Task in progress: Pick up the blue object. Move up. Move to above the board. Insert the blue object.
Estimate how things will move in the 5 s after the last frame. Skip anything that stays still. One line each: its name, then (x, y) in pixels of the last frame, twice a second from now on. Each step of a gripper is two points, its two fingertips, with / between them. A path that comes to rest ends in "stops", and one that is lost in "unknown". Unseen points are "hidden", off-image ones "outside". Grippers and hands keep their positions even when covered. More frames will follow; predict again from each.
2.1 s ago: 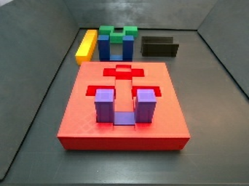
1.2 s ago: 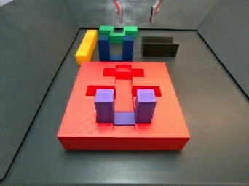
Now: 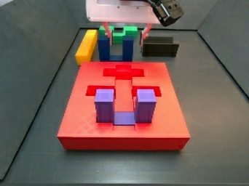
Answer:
blue U-shaped block: (116, 52) (116, 52) (116, 52) (116, 52) (119, 52) (118, 52) (118, 51) (119, 42) (117, 24) (114, 4) (117, 1)
gripper: (140, 45)/(112, 44) (142, 45)/(114, 44) (146, 45)/(118, 45) (146, 44)/(118, 44) (138, 44)/(126, 44) (137, 44)/(124, 44) (136, 44)/(124, 43) (138, 39)/(125, 39) (140, 1)/(125, 1) outside outside

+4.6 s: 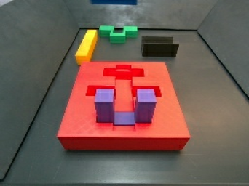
blue U-shaped block: (114, 0) (117, 1) (121, 3) (125, 4) (135, 28) (132, 37) (129, 46) (126, 54) stops
gripper: outside outside outside outside (162, 12)/(143, 13) (154, 37)/(138, 37) (151, 43)/(134, 42) (151, 43)/(135, 42) (151, 43)/(134, 43) stops

